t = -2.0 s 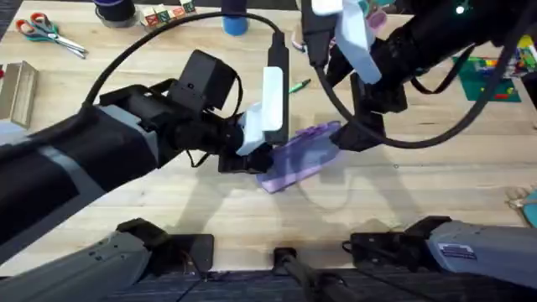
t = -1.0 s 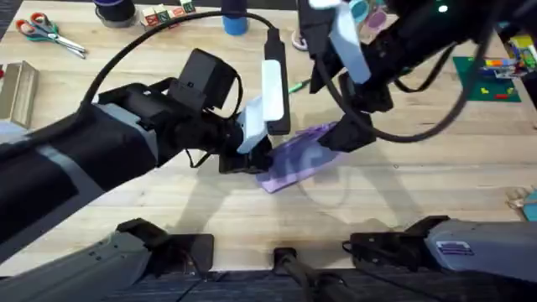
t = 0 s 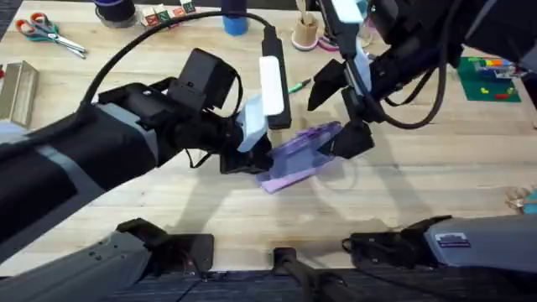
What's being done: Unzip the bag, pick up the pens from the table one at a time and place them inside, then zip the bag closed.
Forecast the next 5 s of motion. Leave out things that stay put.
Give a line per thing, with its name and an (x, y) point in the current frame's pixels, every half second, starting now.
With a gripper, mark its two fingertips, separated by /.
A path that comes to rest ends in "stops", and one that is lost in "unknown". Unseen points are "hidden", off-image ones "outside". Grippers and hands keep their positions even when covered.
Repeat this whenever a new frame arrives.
robot's left gripper: (273, 157)/(273, 157) (273, 157)/(273, 157) (273, 157)/(273, 157) (273, 157)/(273, 157) (273, 157)/(273, 157) (273, 158)/(273, 158) (273, 158)/(273, 158) (273, 158)/(273, 159) (273, 157)/(273, 157) (273, 156)/(273, 157) (273, 133)/(278, 173)
robot's right gripper: (318, 149)/(309, 111) (316, 151)/(308, 119) (312, 136)/(311, 132) (311, 134)/(311, 134) (310, 133)/(310, 133) (294, 144)/(294, 144) (277, 150)/(277, 150) (269, 158)/(269, 157) (282, 183)/(267, 147) (321, 141)/(316, 100) (329, 141)/(326, 97)

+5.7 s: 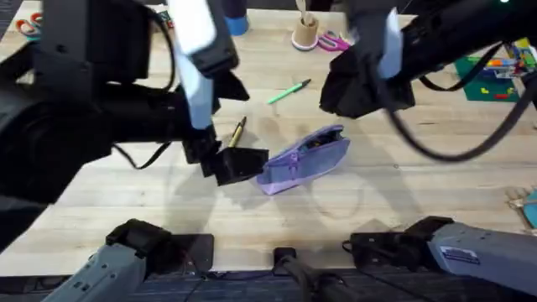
robot's left gripper: (251, 99)/(268, 148) (238, 109)/(260, 161) (237, 111)/(259, 164) (236, 115)/(258, 167) (230, 119)/(252, 169) (229, 119)/(251, 169) (228, 119)/(250, 168) (213, 96)/(249, 130) (211, 112)/(247, 127) (210, 122)/(244, 135) (209, 128)/(242, 139)
robot's right gripper: (322, 105)/(322, 105) (324, 128)/(324, 128) (317, 142)/(317, 141) (307, 148)/(307, 148) (315, 168)/(299, 134) (314, 168)/(299, 134) (314, 156)/(306, 113) (323, 149)/(327, 96) (323, 149)/(329, 98) (323, 149)/(331, 97) (338, 144)/(351, 85)

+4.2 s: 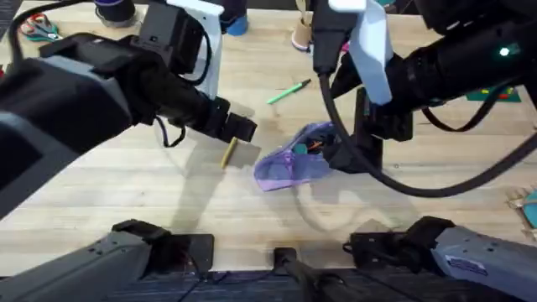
yellow pen: (234, 142) (234, 142) (234, 142) (234, 142) (234, 142) (240, 132) (256, 106) (293, 86) (325, 107) (333, 122) (320, 142)
robot's left gripper: (207, 116)/(243, 129) (212, 125)/(246, 137) (210, 126)/(243, 138) (213, 125)/(246, 138) (222, 127)/(245, 137) (241, 132)/(241, 132) (258, 103)/(258, 103) (305, 65)/(306, 65) (344, 88)/(344, 89) (359, 105)/(359, 105) (326, 139)/(326, 139)
robot's right gripper: (323, 149)/(330, 98) (330, 148)/(340, 92) (339, 141)/(353, 83) (341, 133)/(357, 74) (339, 128)/(356, 69) (339, 128)/(357, 69) (388, 109)/(435, 47) (402, 110)/(454, 52) (405, 127)/(455, 68) (410, 129)/(462, 69) (410, 129)/(462, 69)

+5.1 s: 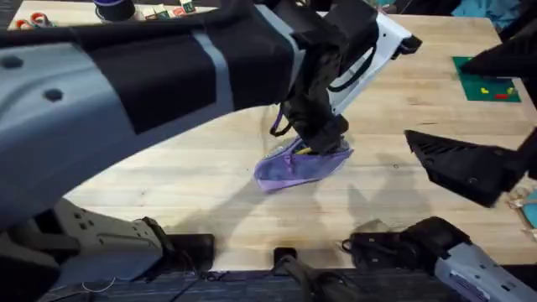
yellow pen: (317, 146) (315, 146) hidden hidden hidden (309, 154) stops
robot's left gripper: (322, 143)/(322, 143) (315, 143)/(316, 144) (303, 131)/(324, 158) (311, 108)/(338, 138) (307, 37)/(336, 71) (289, 58)/(313, 84) (285, 74)/(307, 96) (281, 85)/(302, 105) (287, 91)/(295, 99) (293, 96)/(293, 96) (289, 90)/(289, 90)
robot's right gripper: (410, 129)/(462, 68) (410, 129)/(462, 68) (410, 129)/(462, 68) (412, 127)/(465, 67) (412, 127)/(465, 67) (413, 126)/(467, 67) (413, 126)/(468, 67) (413, 126)/(468, 67) (413, 126)/(468, 66) (414, 121)/(470, 61) (414, 121)/(470, 61)

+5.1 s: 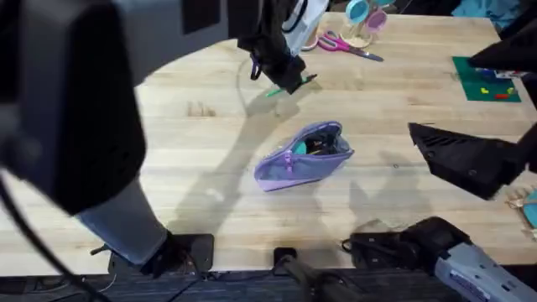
green pen: (291, 86) (296, 75) (346, 96) (357, 111) hidden hidden hidden (305, 157) stops
robot's left gripper: (291, 85)/(291, 85) (295, 76)/(295, 76) (336, 98)/(336, 98) (354, 112)/(354, 112) (329, 147)/(329, 147) (307, 150)/(307, 150) (294, 136)/(314, 169) (292, 106)/(315, 146) (252, 81)/(276, 127) (257, 123)/(271, 167) (258, 131)/(269, 177)
robot's right gripper: (414, 122)/(469, 62) (414, 122)/(469, 62) (416, 120)/(473, 61) (438, 124)/(508, 61) (439, 123)/(510, 61) (440, 123)/(512, 60) (440, 123)/(512, 60) (438, 128)/(506, 68) (431, 130)/(496, 73) (431, 130)/(496, 74) (425, 133)/(486, 80)

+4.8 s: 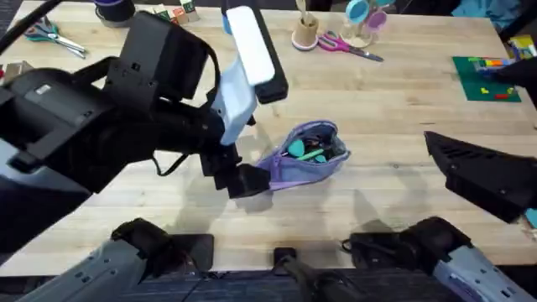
robot's left gripper: (256, 124)/(270, 168) (254, 142)/(260, 189) (245, 143)/(253, 186) (252, 148)/(256, 192) stops
robot's right gripper: (431, 130)/(495, 75) (416, 139)/(472, 86) (377, 143)/(413, 94) (365, 128)/(401, 107) (364, 113)/(399, 114) (317, 153)/(350, 155) (293, 163)/(332, 159) (259, 168)/(303, 169) (259, 163)/(304, 170) (257, 163)/(302, 170) (255, 162)/(300, 169)

